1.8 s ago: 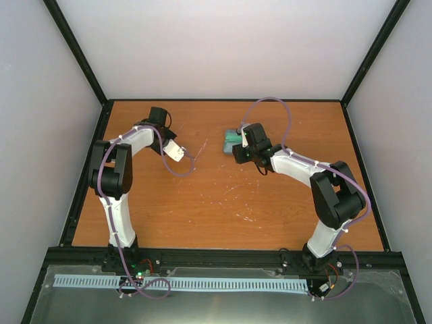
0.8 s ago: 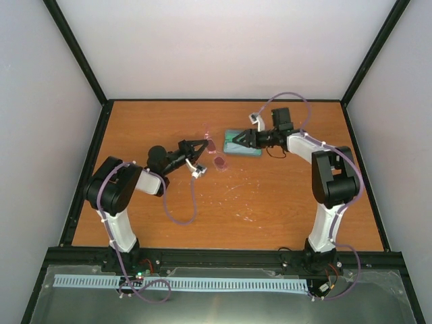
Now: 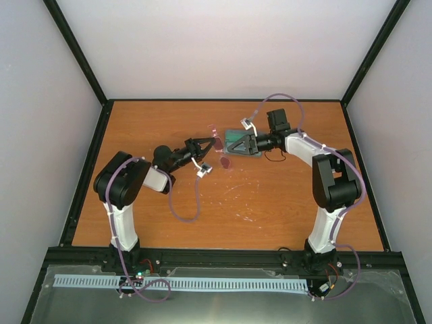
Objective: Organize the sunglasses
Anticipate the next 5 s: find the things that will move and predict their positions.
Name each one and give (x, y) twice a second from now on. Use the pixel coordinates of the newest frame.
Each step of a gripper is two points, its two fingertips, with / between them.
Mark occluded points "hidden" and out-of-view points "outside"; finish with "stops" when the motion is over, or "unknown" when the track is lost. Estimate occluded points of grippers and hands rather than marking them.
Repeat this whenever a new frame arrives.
pink sunglasses: (221, 153) (223, 153) (224, 153) (225, 153) (237, 150) (240, 147) (235, 147) (228, 145) (233, 140) (243, 132) (251, 114)
left gripper: (215, 140)/(215, 138) (218, 140)/(218, 138) (218, 144)/(216, 137) (217, 148)/(214, 137) (201, 129)/(198, 121) (209, 125)/(208, 122) (219, 128)/(219, 126) (226, 134)/(226, 132) (221, 134)/(221, 132) (211, 131)/(211, 129) (223, 147)/(223, 145)
right gripper: (227, 147)/(228, 151) (223, 153)/(223, 157) (224, 153)/(224, 155) (225, 152)/(225, 154) (237, 148)/(237, 150) (240, 145)/(240, 147) (234, 145)/(234, 147) (228, 143)/(228, 145) (232, 138)/(232, 140) (243, 131)/(243, 134) (251, 113)/(251, 115)

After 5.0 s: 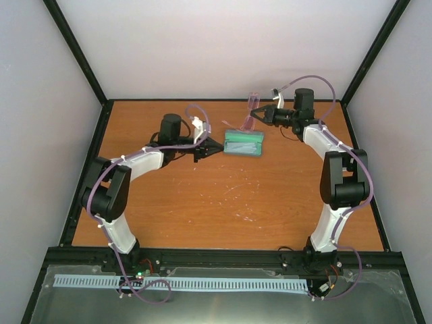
pink sunglasses: (250, 113) (238, 121) (237, 134) (249, 133) (259, 133) (263, 138) (264, 143) (263, 145) (256, 146) (252, 147) (249, 148)
left gripper: (224, 148)/(224, 146) (232, 142)/(232, 140) (237, 138)/(237, 136) (220, 115)/(220, 113) (218, 120)/(218, 118) (223, 128)/(223, 126) (228, 134)/(228, 132) (233, 140)/(233, 138) (235, 144)/(235, 142) stops
right gripper: (250, 112)/(250, 114) (238, 121)/(238, 123) (238, 132)/(238, 134) (249, 132)/(249, 134) (258, 133)/(258, 135) (262, 138)/(262, 140) (263, 143)/(263, 145) (262, 145)/(262, 147) (256, 145)/(256, 147) (252, 145)/(252, 147) (248, 144)/(248, 146)

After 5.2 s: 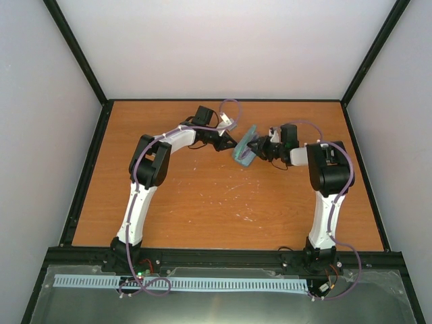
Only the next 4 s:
left gripper: (238, 144)/(238, 142) (238, 147)/(238, 145) (239, 146)/(239, 144) (245, 142)/(245, 140) (251, 145)/(251, 143) (253, 147)/(253, 145) (254, 152)/(254, 150) (223, 147)/(225, 142) (172, 136)/(178, 124)
right gripper: (247, 143)/(247, 145) (252, 143)/(252, 145) (259, 144)/(259, 146) (264, 151)/(264, 153) (262, 150)/(262, 152) (261, 150)/(261, 152) (259, 152)/(259, 154) (272, 147)/(272, 150) (295, 140)/(294, 145)

